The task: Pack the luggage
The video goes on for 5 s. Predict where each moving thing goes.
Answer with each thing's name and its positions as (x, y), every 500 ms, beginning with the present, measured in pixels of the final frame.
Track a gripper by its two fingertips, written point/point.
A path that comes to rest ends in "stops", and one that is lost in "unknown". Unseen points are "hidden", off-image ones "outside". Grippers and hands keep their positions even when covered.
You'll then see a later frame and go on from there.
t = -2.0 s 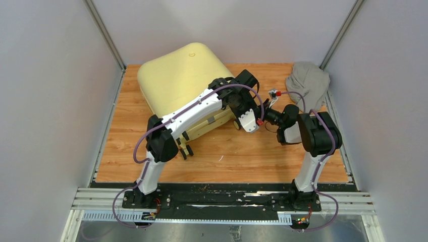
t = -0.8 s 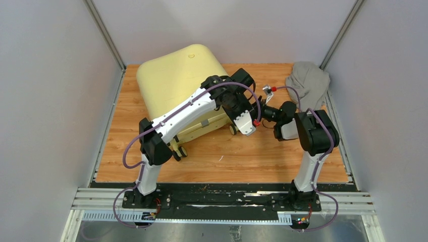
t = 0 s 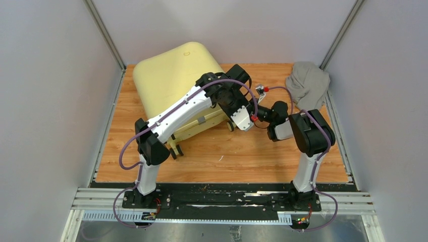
robot's left gripper: (239, 100)/(232, 107) (238, 99)/(231, 106) (238, 97)/(231, 104) (238, 96)/(231, 104) (240, 89)/(236, 98) (241, 86)/(239, 96) (238, 82)/(236, 91) (239, 84)/(237, 94) (238, 84)/(236, 93) stops
robot's right gripper: (230, 112)/(232, 110) (228, 110)/(229, 109) (229, 108)/(229, 108) (228, 111)/(228, 111) (230, 109)/(230, 109) (227, 112)/(229, 110) (238, 108)/(244, 104) (232, 100)/(237, 96) (231, 97)/(231, 97) (228, 98)/(228, 98) (223, 102)/(223, 102)

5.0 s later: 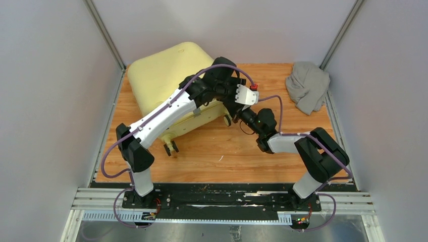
pale yellow wheeled suitcase: (178, 92) (184, 96) (192, 98) (196, 97) (196, 96) (196, 95) (196, 93) (197, 91) (198, 88) stops
robot's left gripper: (234, 84)/(233, 94) (242, 83)/(240, 93) (251, 84)/(250, 94) (218, 68)/(216, 94) (210, 123)/(198, 142) (213, 131)/(200, 145) (214, 131)/(203, 143) (221, 122)/(216, 130) (225, 112)/(222, 120) (226, 111)/(222, 120) (228, 107)/(226, 116)
robot's right gripper: (222, 103)/(222, 103) (208, 117)/(208, 117) (200, 134)/(200, 134) (212, 131)/(212, 131) (213, 130)/(213, 130) (214, 129)/(214, 129) (215, 128)/(215, 128) (222, 121)/(222, 121) (229, 116)/(229, 116) (227, 116)/(227, 116) (221, 125)/(221, 125)

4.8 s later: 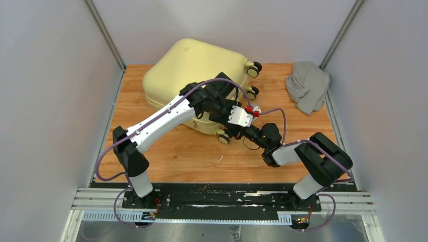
robot's left gripper: (226, 110)/(223, 119) (233, 98)/(232, 108) (234, 99)/(233, 108) (235, 97)/(235, 107) (235, 97)/(235, 107) (236, 92)/(237, 102) (237, 94)/(237, 104) stops
robot's right gripper: (222, 123)/(222, 123) (217, 130)/(217, 130) (231, 124)/(237, 119) (226, 120)/(231, 115) (227, 115)/(228, 114) (225, 115)/(225, 115) (234, 112)/(241, 107) (227, 118)/(230, 114) (227, 115)/(231, 112) (227, 114)/(227, 114) (227, 116)/(227, 115)

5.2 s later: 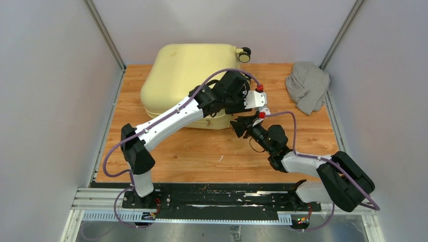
pale yellow wheeled suitcase: (192, 86) (192, 86) (191, 86) (188, 89) (185, 91) (184, 92) (183, 93) stops
robot's left gripper: (237, 97)/(238, 107) (237, 97)/(239, 107) (237, 97)/(239, 106) (235, 100)/(237, 110) (234, 100)/(236, 110) (234, 101)/(236, 111) (232, 102)/(234, 111) (230, 102)/(232, 112) (228, 101)/(230, 111) stops
robot's right gripper: (230, 121)/(238, 116) (226, 119)/(236, 112) (231, 114)/(233, 113) (231, 111)/(232, 110) (229, 119)/(232, 115) (232, 122)/(240, 111) (235, 122)/(245, 114) (221, 127)/(228, 118) (220, 124)/(223, 120) (221, 123)/(222, 123) (222, 124)/(222, 124)

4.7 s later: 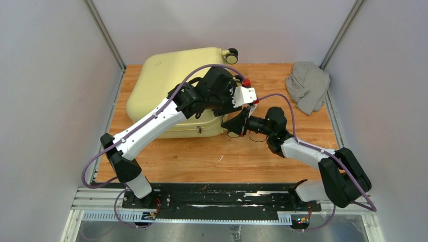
robot's left gripper: (227, 99)/(229, 109) (227, 99)/(230, 109) (227, 100)/(229, 110) (226, 100)/(228, 110) (225, 101)/(227, 111) (224, 105)/(226, 114) (227, 102)/(230, 112) (235, 93)/(238, 102) (232, 100)/(235, 110) (228, 103)/(230, 113) (227, 105)/(229, 115)
robot's right gripper: (222, 124)/(222, 124) (221, 123)/(222, 121) (222, 120)/(224, 117) (221, 118)/(222, 116) (221, 117)/(221, 117) (219, 123)/(219, 123) (221, 124)/(221, 124) (213, 143)/(213, 142) (232, 129)/(239, 122) (225, 129)/(229, 123) (223, 127)/(223, 124)

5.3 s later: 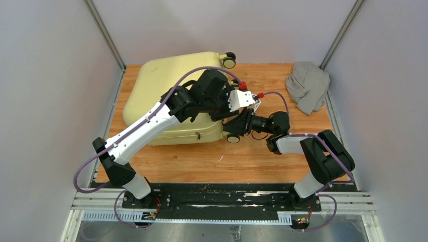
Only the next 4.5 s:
robot's right gripper: (223, 128)/(223, 125) (223, 128)/(222, 126) (218, 130)/(218, 129) (215, 127)/(215, 127) (215, 127)/(215, 127) (208, 133)/(208, 133) (219, 142)/(222, 141) (230, 124)/(232, 123) (221, 123)/(223, 123) (222, 121)/(223, 121)

